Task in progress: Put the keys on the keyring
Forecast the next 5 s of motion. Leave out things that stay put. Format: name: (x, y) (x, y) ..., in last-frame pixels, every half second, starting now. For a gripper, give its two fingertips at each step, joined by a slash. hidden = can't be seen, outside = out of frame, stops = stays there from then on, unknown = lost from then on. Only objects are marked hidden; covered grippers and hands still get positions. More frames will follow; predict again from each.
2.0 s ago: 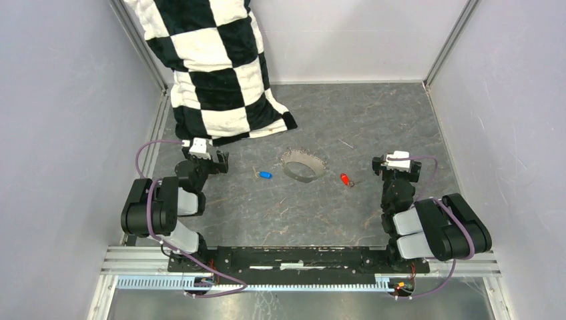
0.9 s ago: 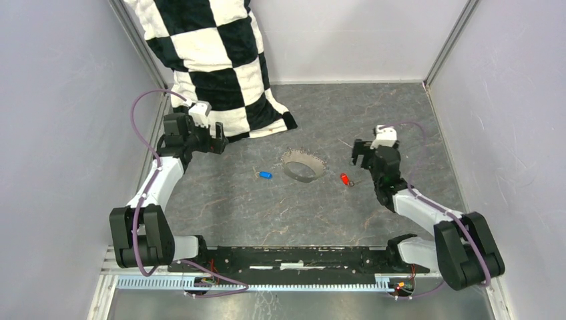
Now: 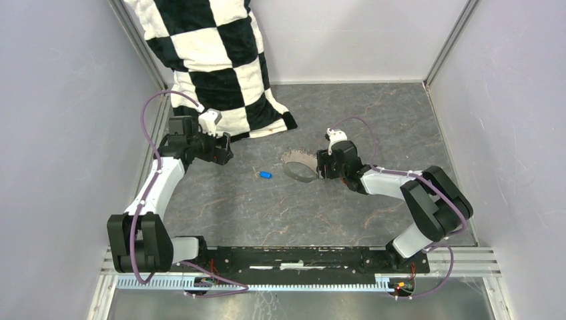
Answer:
large flat metal keyring: (303, 165) (301, 165) (298, 164) (297, 173) (291, 187) (283, 203) (273, 203) stops
robot's left gripper: (212, 148)/(232, 155) (213, 149)/(233, 156) (220, 150)/(238, 158) (240, 145)/(252, 164) (258, 155)/(265, 178) (264, 177)/(269, 194) (266, 179)/(268, 194) (267, 182)/(266, 190) (265, 181)/(264, 195) (263, 182)/(261, 200) (265, 179)/(264, 190)
robot's right gripper: (318, 169)/(333, 165) (322, 166)/(328, 165) (318, 164)/(318, 164) (294, 160)/(294, 160) (279, 165)/(279, 165) (270, 173)/(270, 173) (262, 175)/(262, 175) (259, 178)/(259, 178) stops

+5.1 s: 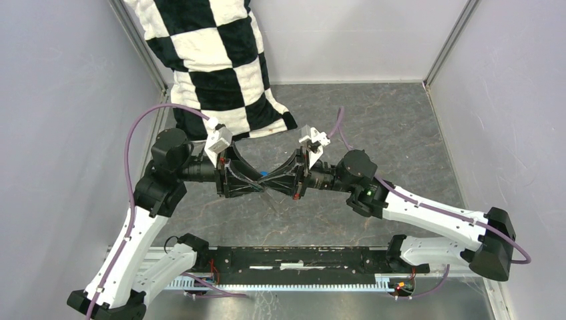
large flat metal keyring: (270, 206) (269, 210) (270, 200) (264, 200) (265, 201) (269, 204) (267, 207) (260, 205) (262, 200) stops
robot's left gripper: (265, 179)/(264, 188) (264, 182)/(264, 191) (262, 171)/(265, 187) (258, 167)/(262, 186) (260, 178)/(261, 189) (262, 185)/(261, 190) (261, 183)/(261, 190) (262, 186)/(262, 186) stops
robot's right gripper: (258, 181)/(258, 181) (257, 180)/(257, 180) (258, 177)/(258, 177) (261, 174)/(261, 174) (261, 175)/(261, 175) (259, 176)/(259, 176) (257, 178)/(257, 178) (255, 180)/(255, 180) (256, 182)/(257, 178) (277, 191)/(278, 172) (275, 195)/(275, 182)

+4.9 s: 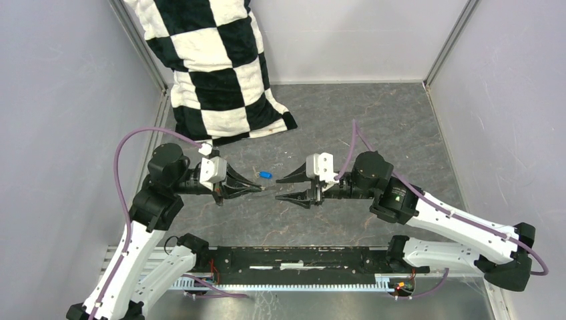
large flat metal keyring: (264, 196) (262, 198) (263, 205) (265, 212) (267, 218) (270, 222) (267, 223) (265, 223) (264, 220) (264, 218) (268, 215)
robot's left gripper: (262, 188)/(262, 188) (262, 188)/(262, 188) (262, 189)/(262, 189) (261, 182)/(261, 202) (260, 189)/(259, 203) (258, 193)/(257, 203) (258, 194)/(257, 208) (260, 198)/(259, 201) (260, 199)/(260, 199) (263, 195)/(263, 195) (267, 192)/(267, 192)
robot's right gripper: (275, 196)/(276, 182) (267, 195)/(268, 183) (262, 195)/(263, 185) (265, 190)/(265, 190) (267, 203)/(267, 203) (264, 202)/(264, 202) (262, 200)/(262, 200) (261, 198)/(261, 198) (260, 198)/(260, 198) (262, 200)/(262, 192) (295, 205)/(299, 184)

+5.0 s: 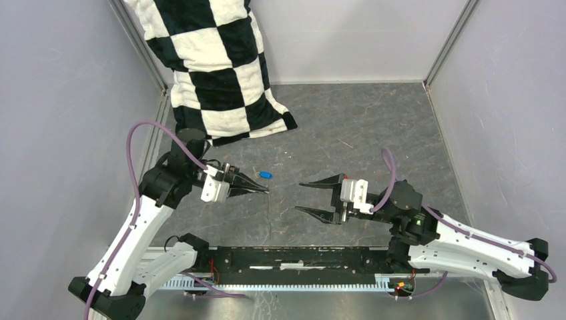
large flat metal keyring: (269, 215) (276, 201) (276, 194) (274, 199) (273, 202) (278, 200) (274, 202) (273, 200) (274, 198) (274, 198) (277, 203)
robot's left gripper: (268, 192)/(268, 192) (273, 183)/(273, 183) (274, 182)/(274, 182) (274, 181)/(274, 181) (274, 181)/(274, 181) (275, 182)/(275, 182) (274, 182)/(274, 182) (276, 177)/(275, 181) (273, 176)/(272, 182) (273, 180)/(272, 185) (271, 185)/(271, 187)
robot's right gripper: (295, 205)/(298, 184) (289, 195)/(292, 180) (287, 192)/(291, 179) (281, 192)/(283, 181) (276, 189)/(278, 181) (275, 181)/(275, 181) (274, 179)/(274, 178) (273, 175)/(273, 175) (273, 178)/(273, 178) (271, 179)/(271, 179) (269, 182)/(269, 182)

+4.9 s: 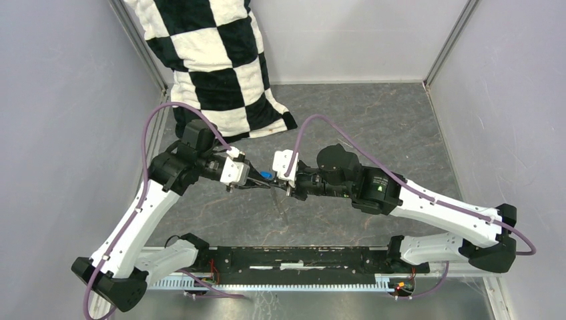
large flat metal keyring: (278, 203) (273, 204) (274, 209) (274, 211) (277, 211) (271, 222) (271, 219) (273, 219) (274, 218) (274, 220) (273, 223)
red-headed key: hidden hidden hidden (347, 180) hidden hidden (346, 180) (344, 180) (343, 180) (326, 190) (306, 199)
robot's left gripper: (272, 185)/(271, 186) (272, 186)/(272, 186) (272, 193)/(272, 193) (270, 200)/(270, 200) (275, 199)/(275, 199) (272, 204)/(272, 204) (271, 206)/(271, 206) stops
robot's right gripper: (269, 182)/(269, 182) (268, 185)/(269, 182) (293, 193)/(297, 177) (292, 203)/(295, 187) (314, 164)/(331, 156) (342, 186)/(355, 183) (349, 183)/(356, 182) (348, 180)/(351, 180) (349, 180)/(349, 180) (324, 182)/(324, 182) (299, 196)/(299, 196)

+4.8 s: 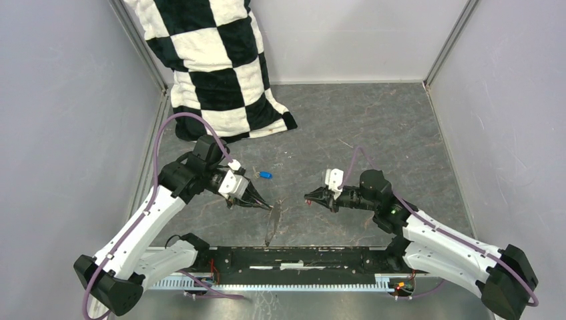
robot's right gripper: (304, 196)/(304, 196) (293, 198)/(293, 198) (311, 193)/(311, 193) (315, 199)/(318, 195) (313, 201)/(321, 190) (314, 205)/(319, 198) (313, 203)/(316, 198) (313, 203)/(313, 202) (310, 201)/(310, 201) (309, 202)/(314, 192) (310, 204)/(312, 200)

